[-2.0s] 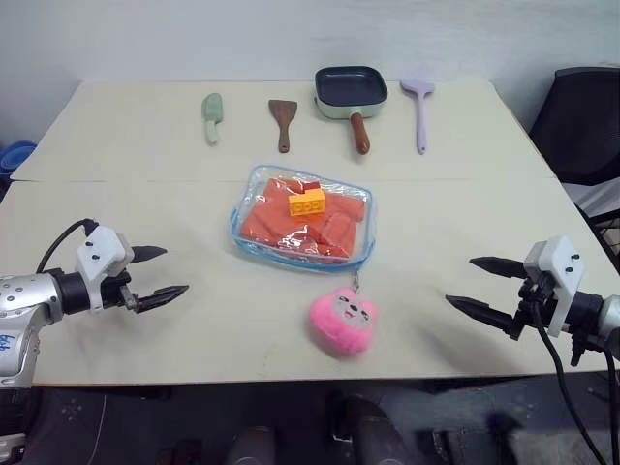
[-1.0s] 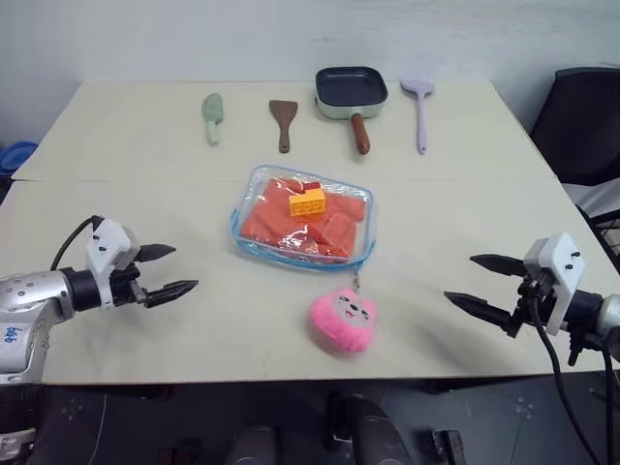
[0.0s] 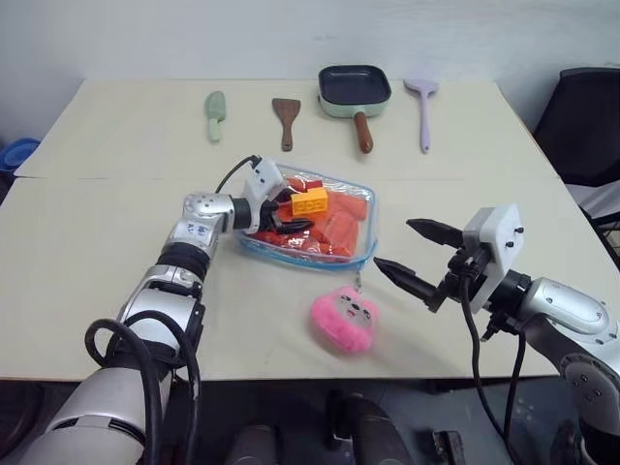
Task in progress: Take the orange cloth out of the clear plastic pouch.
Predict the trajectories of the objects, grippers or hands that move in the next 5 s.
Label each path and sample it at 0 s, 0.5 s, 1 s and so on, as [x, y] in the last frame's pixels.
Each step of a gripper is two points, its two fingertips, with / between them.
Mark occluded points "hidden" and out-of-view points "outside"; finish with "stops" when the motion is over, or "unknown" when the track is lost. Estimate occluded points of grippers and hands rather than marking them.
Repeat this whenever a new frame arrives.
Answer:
yellow and red toy block: [307, 200] [288, 188] [156, 205] [68, 283] [74, 283] [74, 283] [74, 283] [74, 283] [74, 283] hidden [74, 283]
clear plastic pouch with blue trim: [305, 219] [305, 219] [305, 219] [305, 219] [305, 219] [306, 219] [307, 218] [318, 248] [323, 255] stops
orange cloth: [303, 220] [303, 220] [303, 220] [303, 220] [303, 220] [304, 219] [306, 219] [315, 248] [319, 254] stops
pink plush keychain: [343, 320] [343, 320] [343, 320] [343, 320] [343, 320] [344, 319] [345, 319] [350, 339] [352, 344] stops
left gripper: [301, 191]/[315, 223] [280, 184]/[289, 203] [145, 207]/[159, 219] [60, 268]/[100, 273] [121, 197]/[157, 236] [207, 221]/[221, 252] [261, 239]/[260, 252] [275, 279]/[273, 286] [270, 268]/[267, 294] [300, 285]/[295, 310] [335, 325]/[330, 336]
right gripper: [406, 222]/[373, 259] [392, 223]/[364, 265] [364, 239]/[351, 289] [347, 232]/[338, 278] [352, 238]/[343, 285] [372, 247]/[357, 291] [389, 255]/[369, 298] [402, 296]/[381, 339] [425, 293]/[406, 338] [426, 283]/[410, 331] [419, 269]/[404, 317]

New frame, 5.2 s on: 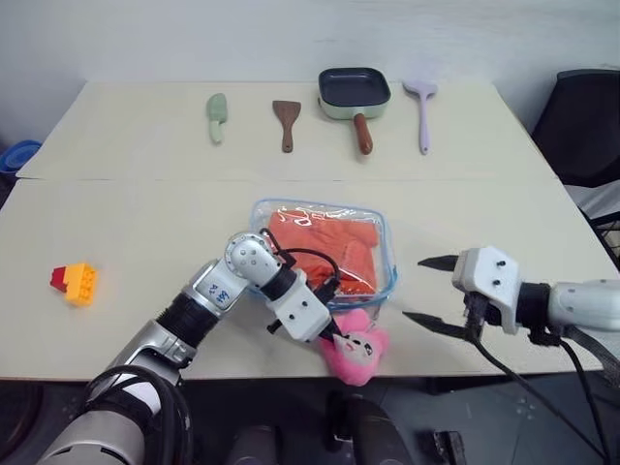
clear plastic pouch with blue trim: [324, 255] [332, 252] [342, 249] [353, 245] [356, 252] [356, 253] [355, 252] [355, 251] [361, 245] [375, 232] [372, 234]
orange cloth: [320, 254] [328, 251] [339, 248] [350, 244] [352, 252] [352, 253] [352, 252] [352, 252] [357, 246] [371, 233] [368, 236]
pink plush keychain: [353, 347] [326, 335] [289, 321] [253, 307] [218, 306] [224, 303] [225, 300] [225, 300] [236, 297] [268, 285] [275, 283]
left gripper: [349, 341]/[344, 346] [317, 326]/[313, 332] [278, 311]/[275, 319] [238, 295]/[236, 306] [202, 294]/[201, 308] [205, 245]/[208, 274] [230, 229]/[234, 256] [274, 257]/[274, 271] [319, 267]/[317, 270] [343, 240]/[343, 244] [343, 251]/[343, 255]
right gripper: [417, 264]/[401, 312] [413, 267]/[403, 304] [416, 277]/[411, 298] [418, 288]/[419, 293] [426, 287]/[427, 300] [430, 261]/[418, 298] [423, 249]/[402, 297] [409, 254]/[386, 299] [393, 263]/[370, 304] [383, 268]/[364, 298] [386, 252]/[368, 273]

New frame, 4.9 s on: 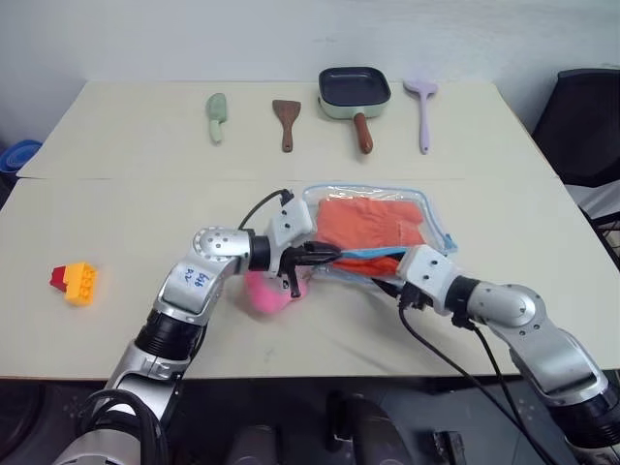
orange cloth: [368, 235] [365, 236] [365, 234] [364, 233] [359, 229] [355, 227] [379, 250] [382, 302] [477, 295] [540, 253] [506, 260]
left gripper: [342, 250]/[342, 255] [346, 253]/[346, 258] [346, 249]/[346, 254] [344, 247]/[344, 251] [346, 245]/[346, 250] [347, 239]/[347, 244] [345, 219]/[345, 223] [325, 222]/[325, 226] [319, 224]/[319, 228] [326, 245]/[326, 248] [334, 262]/[334, 265]
right gripper: [384, 255]/[366, 275] [397, 242]/[376, 265] [395, 252]/[386, 268] [392, 251]/[382, 268] [368, 240]/[358, 256] [352, 238]/[346, 254] [376, 277]/[377, 282] [396, 335]/[399, 339] [500, 314]/[501, 318] [540, 271]/[537, 275] [490, 274]/[487, 278]

